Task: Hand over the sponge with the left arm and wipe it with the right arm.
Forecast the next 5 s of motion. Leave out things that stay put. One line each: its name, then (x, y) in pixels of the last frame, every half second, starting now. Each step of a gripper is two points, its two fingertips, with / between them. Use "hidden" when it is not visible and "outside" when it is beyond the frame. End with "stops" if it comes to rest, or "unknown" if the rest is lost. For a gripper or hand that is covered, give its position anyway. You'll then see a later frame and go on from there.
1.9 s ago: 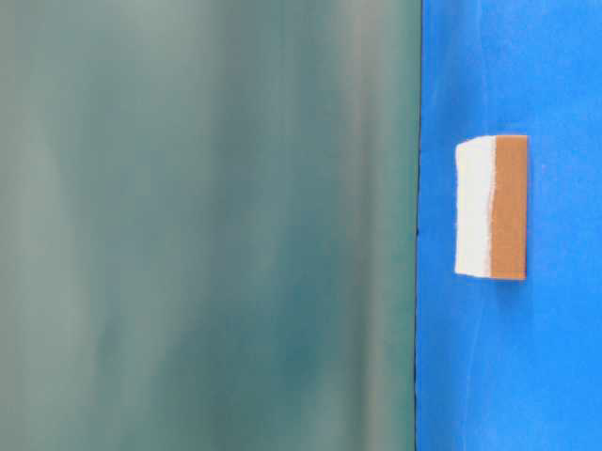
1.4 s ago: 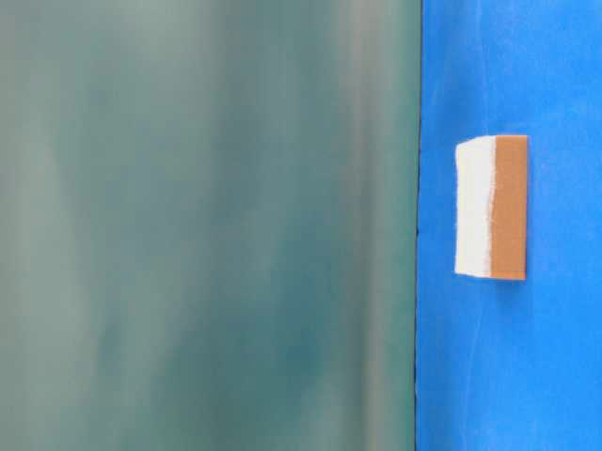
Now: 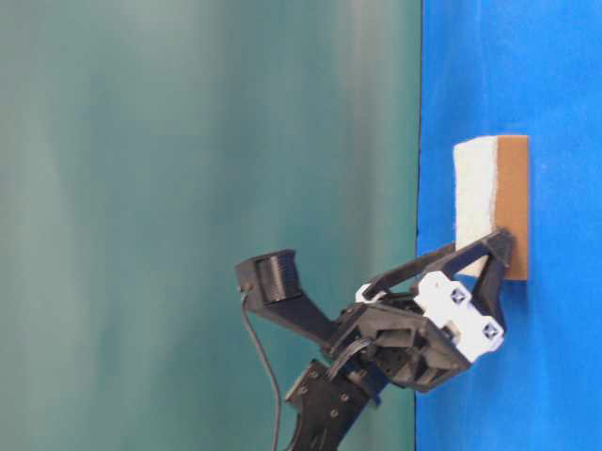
white and brown sponge: (492, 207) (486, 210) (444, 227) (358, 243) (357, 252) (357, 252) (358, 252) (364, 255) (369, 257) (365, 257) (441, 235)
left gripper: (509, 233)/(467, 242) (509, 241)/(469, 247) (451, 261)/(433, 265) (373, 286)/(352, 286) (373, 298)/(352, 296) (373, 298)/(352, 296) (373, 298)/(352, 296) (373, 298)/(352, 296) (373, 298)/(353, 297) (372, 296)/(345, 292) (341, 337)/(319, 323)
right gripper: outside outside outside outside outside (199, 71)/(207, 65) (274, 180)/(279, 172) (325, 205)/(322, 196) (368, 228)/(359, 217) (365, 224)/(357, 215) (445, 201)/(436, 195)

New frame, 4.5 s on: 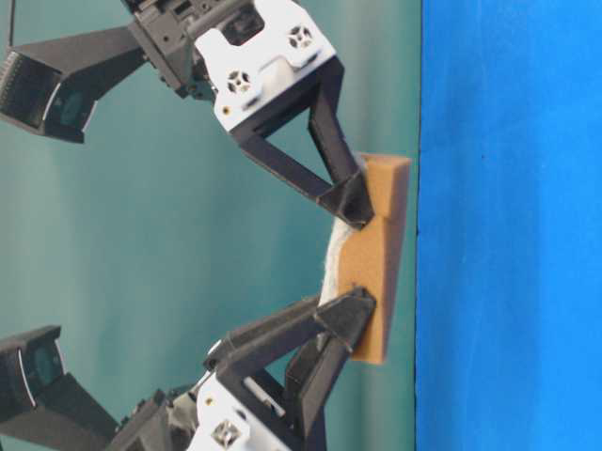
white and brown sponge: (365, 257) (442, 234) (519, 211) (569, 192) (515, 189) (532, 197) (569, 207) (594, 227) (557, 213) (544, 211) (570, 233)
left gripper: (372, 296)/(345, 292) (340, 338)/(319, 323) (309, 381)/(293, 355) (284, 414)/(272, 379) (284, 414)/(271, 379) (283, 413)/(270, 378) (281, 411)/(268, 377) stops
right gripper: (365, 224)/(357, 215) (446, 201)/(437, 194) (528, 178)/(517, 174) (579, 161)/(568, 158) (515, 167)/(506, 163) (537, 171)/(530, 166) (583, 174)/(577, 169) (600, 175)/(599, 171) (555, 173)/(549, 170) (542, 177)/(534, 174) (569, 183)/(565, 180)

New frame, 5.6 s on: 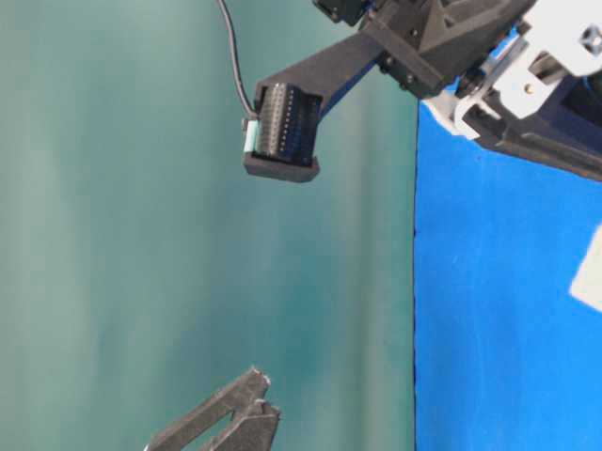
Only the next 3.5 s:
white and brown sponge: (600, 258) (580, 213) (550, 212) (554, 212) (562, 211) stops
left gripper: (277, 408)/(263, 375) (277, 408)/(263, 375) (277, 408)/(263, 375) (277, 408)/(263, 375) (277, 408)/(263, 375) (277, 408)/(263, 375) (282, 407)/(267, 374) (234, 437)/(221, 424)
right gripper: (600, 191)/(600, 188) (579, 182)/(568, 180) (547, 185)/(537, 182) (551, 186)/(538, 183) (562, 188)/(535, 182) (419, 159)/(394, 162) (342, 128)/(325, 140) (281, 45)/(273, 72)

